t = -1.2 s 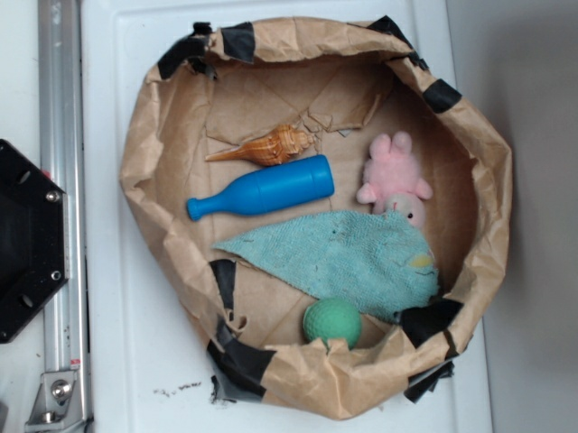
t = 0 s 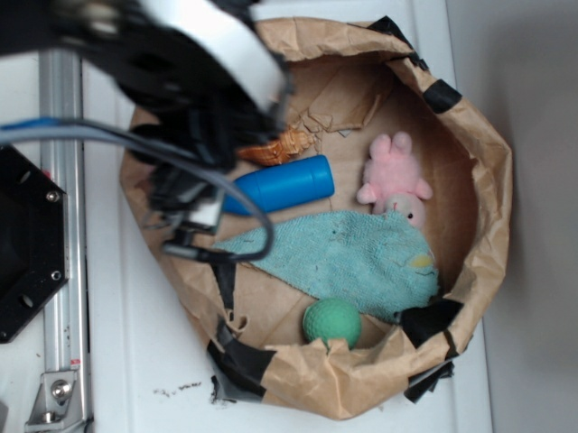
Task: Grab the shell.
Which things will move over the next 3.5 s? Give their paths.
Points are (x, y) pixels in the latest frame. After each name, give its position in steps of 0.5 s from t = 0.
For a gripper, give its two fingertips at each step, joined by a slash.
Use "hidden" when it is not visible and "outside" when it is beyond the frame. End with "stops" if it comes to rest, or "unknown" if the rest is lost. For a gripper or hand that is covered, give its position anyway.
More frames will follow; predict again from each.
orange spiral seashell: (270, 147) (270, 147) hidden hidden hidden (276, 153) (275, 156) (275, 158)
blue plastic bottle: (269, 188) (269, 188) (269, 188) (276, 197) (288, 214) (299, 230) (297, 226) (292, 217)
teal cloth: (349, 259) (349, 259) (349, 259) (351, 261) (355, 264) stops
black robot gripper: (213, 179)/(226, 115) (257, 189)/(273, 124) (269, 184)/(289, 123) (274, 172)/(290, 114) (283, 173)/(297, 119) (292, 175)/(303, 125) (296, 175)/(303, 125) (299, 175)/(301, 124)

